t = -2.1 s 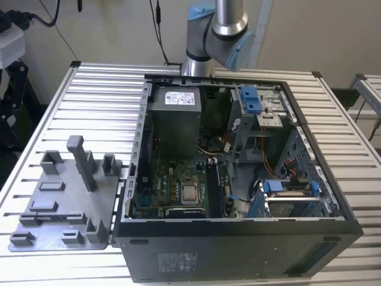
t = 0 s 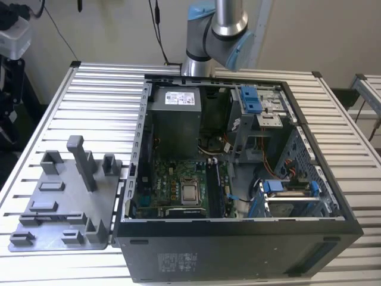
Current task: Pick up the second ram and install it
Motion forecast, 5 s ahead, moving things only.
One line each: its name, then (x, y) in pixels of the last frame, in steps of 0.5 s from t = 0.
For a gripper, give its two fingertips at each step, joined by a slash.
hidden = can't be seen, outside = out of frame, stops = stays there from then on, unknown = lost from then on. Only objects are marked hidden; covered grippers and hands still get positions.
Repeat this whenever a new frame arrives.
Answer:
black two-finger gripper: (15, 142)/(0, 147) (15, 141)/(0, 148) (14, 141)/(0, 149) (14, 141)/(0, 149) (13, 140)/(0, 150) (15, 139)/(0, 151) (18, 137)/(0, 151) (22, 134)/(0, 152) (24, 133)/(0, 153) (26, 135)/(1, 155) (28, 137)/(4, 158)

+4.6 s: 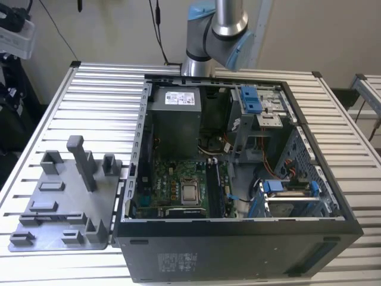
black two-finger gripper: (26, 135)/(1, 155) (28, 138)/(4, 158) (30, 140)/(8, 161) (32, 143)/(11, 164) (34, 146)/(14, 167) (35, 149)/(17, 170) (37, 152)/(19, 173) (39, 155)/(22, 176) (41, 158)/(23, 179) (42, 160)/(25, 181) (43, 162)/(26, 183)

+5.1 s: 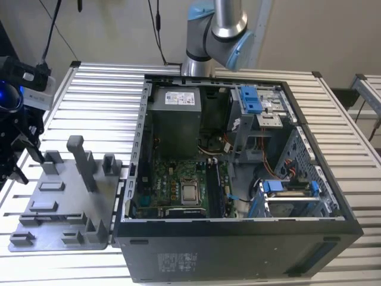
black two-finger gripper: (43, 162)/(27, 184) (44, 166)/(29, 187) (46, 169)/(32, 191) (48, 173)/(34, 194) (49, 177)/(36, 198) (50, 181)/(37, 202) (51, 185)/(39, 206) (52, 188)/(40, 209) (53, 191)/(41, 212) (53, 193)/(42, 214) (54, 194)/(43, 215)

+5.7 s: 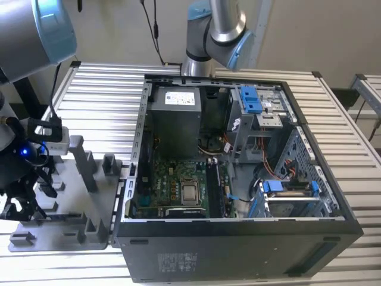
black two-finger gripper: (55, 197)/(45, 217) (56, 199)/(46, 220) (56, 201)/(47, 222) (56, 203)/(47, 224) (56, 206)/(48, 227) (57, 207)/(49, 228) (57, 208)/(49, 228) (56, 210)/(51, 226) (55, 214)/(52, 222) stops

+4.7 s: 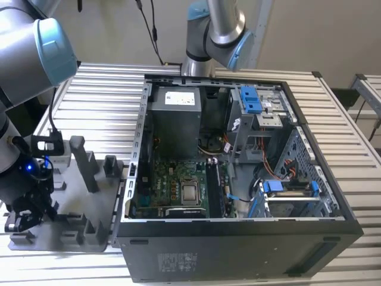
RAM stick: (53, 218) (53, 218) (53, 218) (53, 218) (51, 215) (48, 212) (46, 209) (44, 206) (43, 204) (42, 202) (40, 200)
black two-finger gripper: (54, 216)/(53, 220) (54, 216)/(53, 220) (54, 216)/(53, 220) (54, 216)/(53, 220) (53, 213)/(51, 217) (50, 210)/(49, 213) (49, 207)/(47, 211) (47, 205)/(46, 208) (46, 203)/(44, 206) (45, 200)/(43, 204) (44, 198)/(42, 202)

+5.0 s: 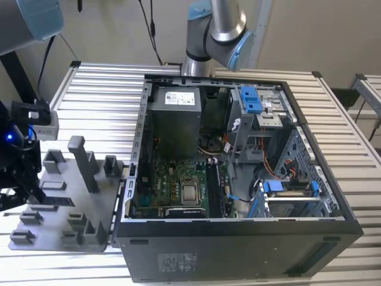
RAM stick: (40, 200) (40, 199) (39, 198) (38, 197) (37, 195) (36, 194) (35, 193) (35, 192) (33, 189) (31, 186) (29, 183)
black two-finger gripper: (44, 198)/(42, 202) (43, 197)/(41, 201) (42, 196)/(41, 200) (41, 195)/(40, 198) (40, 194)/(39, 197) (39, 192)/(38, 196) (38, 191)/(37, 195) (37, 190)/(36, 194) (36, 187)/(34, 191) (34, 184)/(31, 188) (32, 181)/(29, 185)

